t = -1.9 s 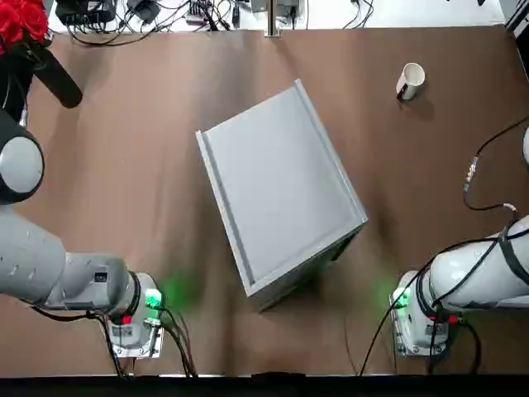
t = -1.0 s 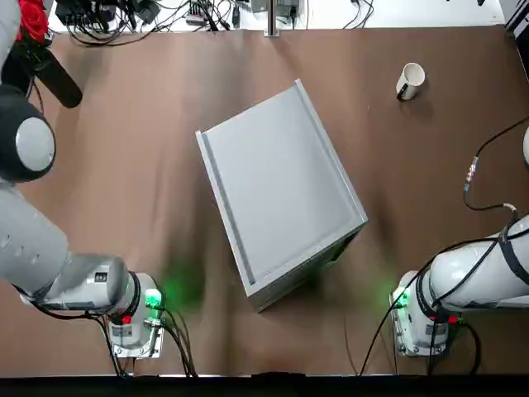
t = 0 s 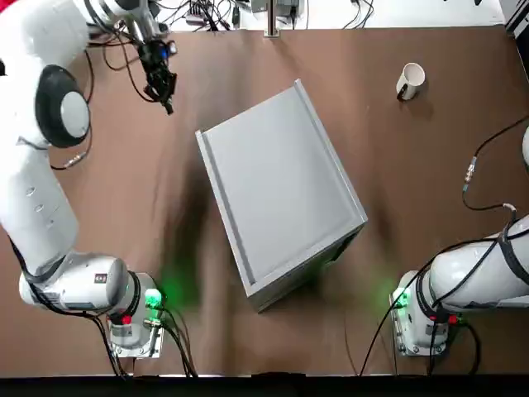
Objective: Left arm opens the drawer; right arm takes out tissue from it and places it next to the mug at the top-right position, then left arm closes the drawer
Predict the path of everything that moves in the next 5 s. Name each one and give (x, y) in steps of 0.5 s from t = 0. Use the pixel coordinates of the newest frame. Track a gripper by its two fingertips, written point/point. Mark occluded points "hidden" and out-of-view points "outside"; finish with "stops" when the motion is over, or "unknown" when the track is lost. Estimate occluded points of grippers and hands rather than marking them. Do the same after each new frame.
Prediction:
left gripper: (169, 114)/(172, 112) (200, 131)/(204, 130) (218, 140)/(227, 136) (233, 137)/(245, 131) (240, 134)/(252, 128) (241, 133)/(253, 127) (243, 133)/(252, 127) (244, 135)/(250, 132) (243, 136)/(248, 134) (241, 138)/(246, 135) (239, 138)/(243, 135)

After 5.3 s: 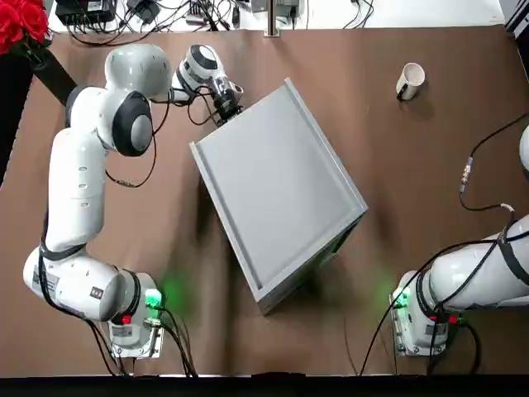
wooden drawer with grey front: hidden (257, 156) (246, 140) (239, 130) (236, 126) stops
green and yellow tissue pack: hidden hidden (245, 110) (236, 100) (233, 97) stops
left gripper: (237, 137)/(241, 135) (226, 125)/(230, 122) (212, 110)/(216, 108) (199, 102)/(209, 95) (190, 97)/(205, 87) (184, 94)/(199, 84) outside outside outside outside outside
right gripper: outside outside outside outside outside outside outside outside (262, 22)/(286, 41) (249, 31)/(274, 50) (240, 42)/(264, 62)

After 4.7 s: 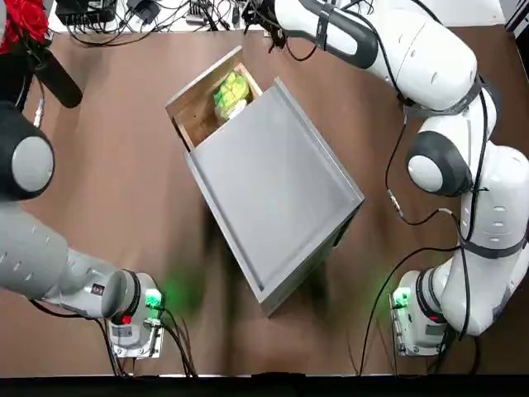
right gripper: (245, 34)/(269, 53) (237, 46)/(261, 66) (233, 54)/(256, 74) (231, 56)/(253, 76) (227, 62)/(249, 81) (224, 67)/(246, 86) (225, 76)/(245, 93) (229, 85)/(239, 94) (233, 88)/(236, 90) (233, 86)/(236, 88) (231, 73)/(234, 75)

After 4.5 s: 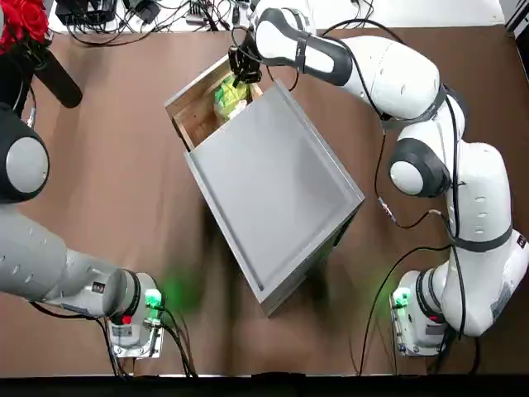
wooden drawer with grey front: (236, 126) (236, 126) (236, 126) (236, 126) (236, 126) (236, 126) (236, 126) (236, 126) (236, 126) (237, 127) (245, 139)
green and yellow tissue pack: (231, 98) (228, 86) (226, 75) (227, 60) (248, 36) (294, 18) (335, 17) (359, 50) (367, 73) (371, 85) (377, 84)
left gripper: outside outside outside outside outside (134, 42)/(137, 41) (158, 59)/(161, 58) (181, 70)/(185, 69) (196, 75)/(199, 73) (208, 79)/(212, 78) (224, 90)/(228, 88)
right gripper: (233, 86)/(236, 88) (231, 72)/(234, 74) (228, 58)/(231, 60) (230, 41)/(233, 43) (246, 17)/(248, 19) outside (347, 2)/(350, 3) (357, 36)/(360, 38) (363, 62)/(366, 63) (368, 73)/(371, 74) (373, 73)/(376, 74)

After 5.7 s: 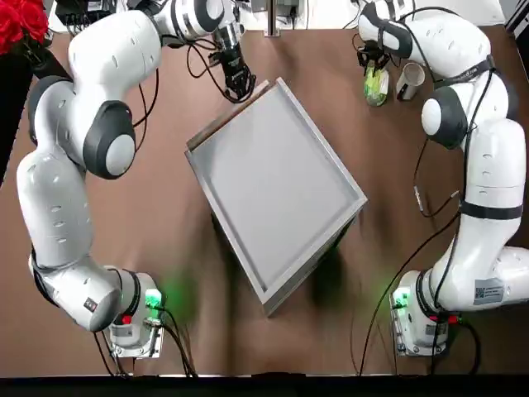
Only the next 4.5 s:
left gripper: (246, 107)/(250, 105) (253, 113)/(257, 112) (255, 117)/(258, 115) (254, 117)/(257, 115) (253, 117)/(257, 116) (251, 115)/(254, 113) (220, 76)/(224, 74) (192, 40)/(195, 38) outside outside
right gripper: (365, 76)/(374, 78) (354, 69)/(375, 73) (350, 56)/(372, 59) outside outside outside outside outside outside outside

